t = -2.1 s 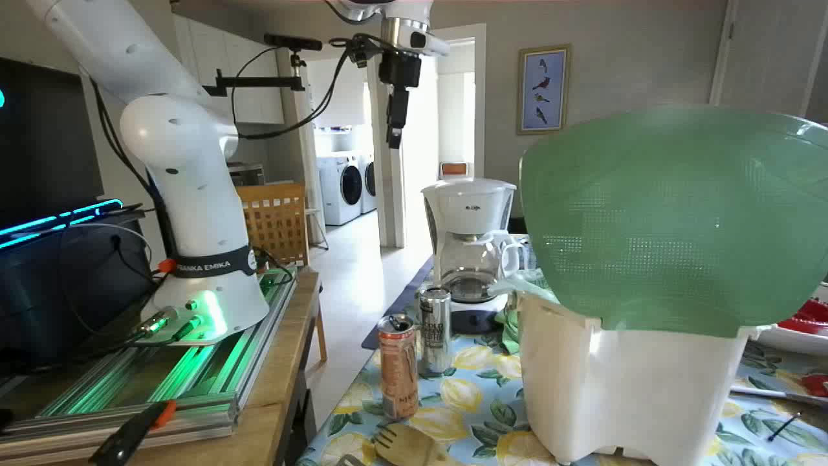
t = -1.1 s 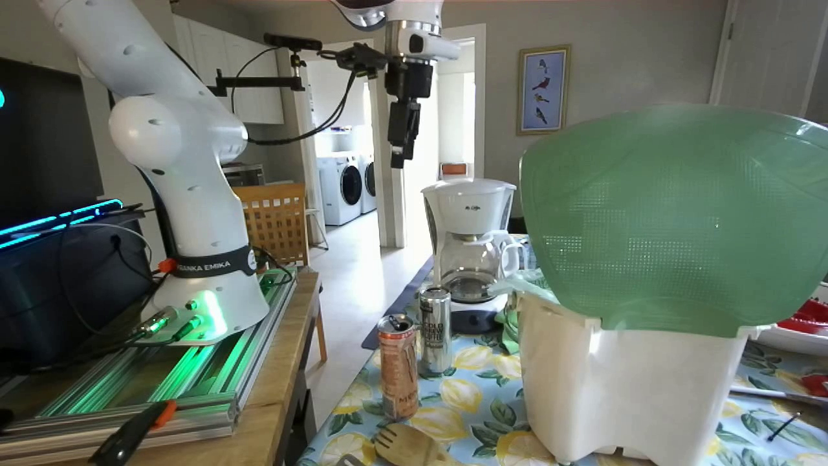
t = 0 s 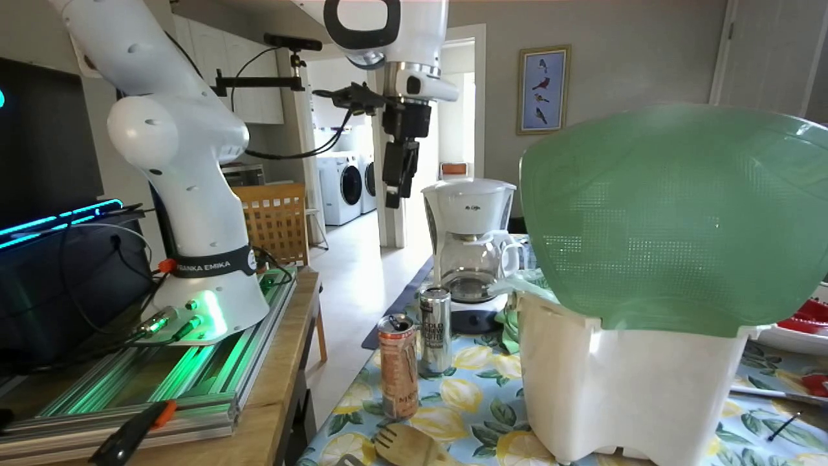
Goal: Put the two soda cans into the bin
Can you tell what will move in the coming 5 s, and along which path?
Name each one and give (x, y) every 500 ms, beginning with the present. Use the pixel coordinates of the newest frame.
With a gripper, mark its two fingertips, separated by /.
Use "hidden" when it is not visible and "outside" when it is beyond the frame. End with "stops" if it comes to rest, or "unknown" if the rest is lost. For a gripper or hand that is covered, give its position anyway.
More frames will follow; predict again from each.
silver can: (435, 329) (435, 329) (435, 329) (435, 329) (435, 329) (439, 327) (451, 305) (472, 254) (494, 230) (516, 212) (529, 202)
gripper: (394, 207)/(405, 198) (402, 245)/(416, 233) (416, 275)/(425, 261) (426, 290)/(432, 274) (432, 298)/(437, 281) (436, 302)/(439, 290) (447, 277)/(449, 268) (466, 215)/(468, 211) (490, 168)/(493, 167) (512, 136)/(519, 137) (524, 173)/(534, 170)

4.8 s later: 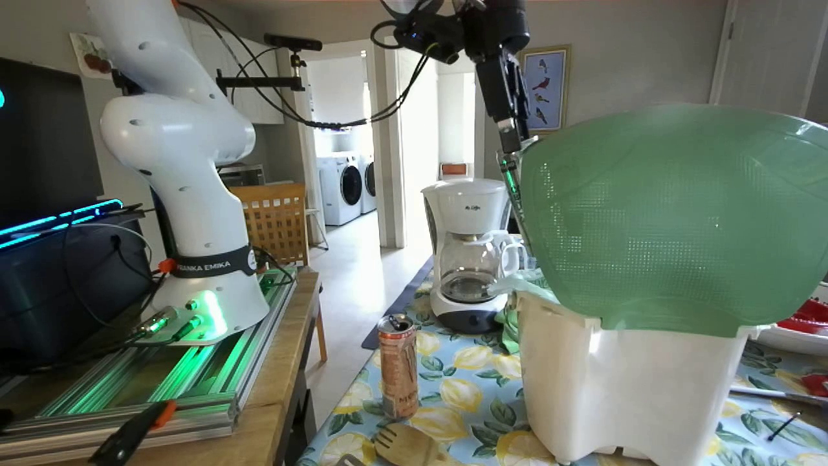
gripper: (515, 151)/(525, 150) (540, 203)/(549, 198) (551, 225)/(558, 219) (555, 242)/(560, 234) (550, 244)/(558, 233) (493, 234)/(511, 225) (426, 236)/(449, 229) (400, 263)/(420, 254) (388, 288)/(401, 278) (396, 306)/(402, 295) (399, 318)/(403, 304)

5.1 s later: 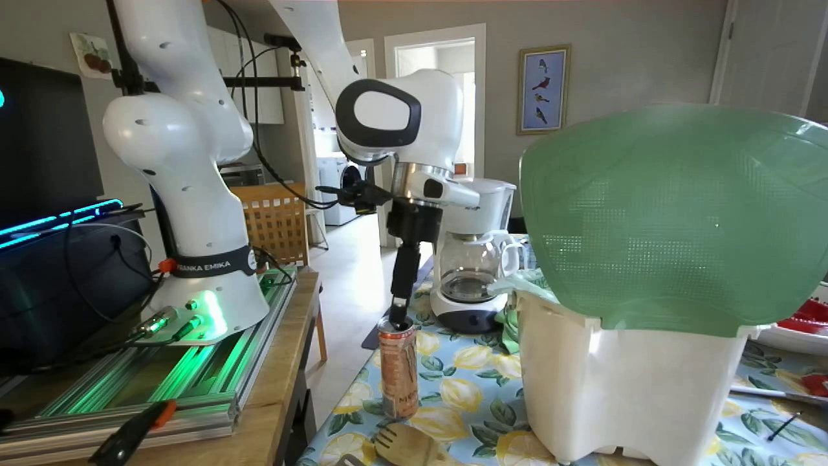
orange can: (399, 366) (399, 366) (399, 366) (410, 353) (437, 306) (459, 251) (487, 208) (515, 185) hidden hidden hidden
gripper: (398, 321)/(403, 306) (394, 333)/(398, 316) (390, 342)/(393, 330) (397, 334)/(400, 322) (426, 276)/(428, 271) (444, 213)/(445, 214) (471, 168)/(473, 174) (502, 146)/(505, 154) (540, 185)/(540, 188) (556, 206)/(554, 207) (560, 198)/(556, 201)

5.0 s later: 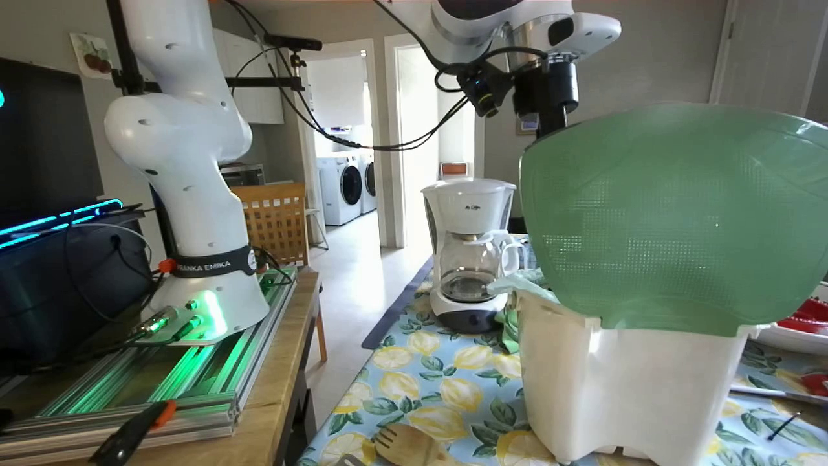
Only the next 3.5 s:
green bin lid: (675, 217) (675, 217) (675, 217) (675, 217) (675, 217) (675, 217) (675, 221) (654, 268)
gripper: (560, 198)/(556, 201) (542, 185)/(543, 188) (483, 134)/(498, 146) (463, 97)/(491, 118) (506, 91)/(519, 119) (563, 118)/(553, 134) (580, 147)/(560, 147) (579, 164)/(554, 159)

